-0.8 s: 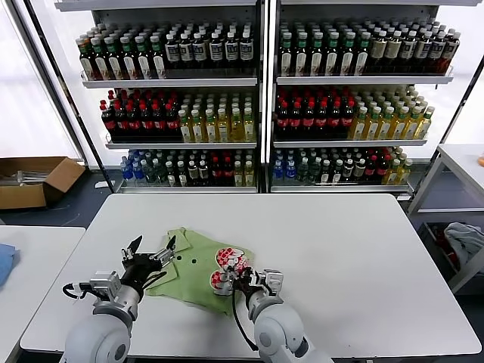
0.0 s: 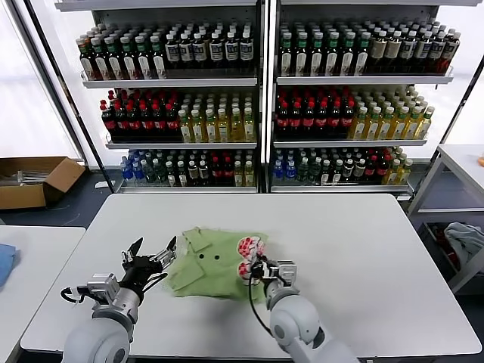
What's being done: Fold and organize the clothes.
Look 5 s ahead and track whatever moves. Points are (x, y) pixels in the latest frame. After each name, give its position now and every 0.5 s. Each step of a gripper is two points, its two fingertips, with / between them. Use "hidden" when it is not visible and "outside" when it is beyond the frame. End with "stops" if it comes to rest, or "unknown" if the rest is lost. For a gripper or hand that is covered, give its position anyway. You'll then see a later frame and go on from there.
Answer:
folded green polo shirt: (218, 264) (263, 247) (276, 245) stops
robot's left gripper: (144, 240)/(175, 238) (150, 242)/(181, 240) (153, 247)/(185, 245) (154, 251)/(186, 249) (157, 256)/(189, 254) (158, 259)/(189, 257) (158, 261)/(189, 259) (152, 252)/(185, 250) (144, 248)/(178, 244) (141, 245)/(175, 242) (142, 244)/(176, 241)
robot's right gripper: (257, 256)/(255, 256) (305, 232)/(303, 233) (321, 219)/(306, 222) (312, 245)/(283, 250) (317, 259)/(287, 260) (318, 265)/(289, 263) (319, 263)/(290, 260) (348, 234)/(315, 235) (389, 237)/(353, 236) (396, 240)/(359, 238) (390, 241)/(353, 241)

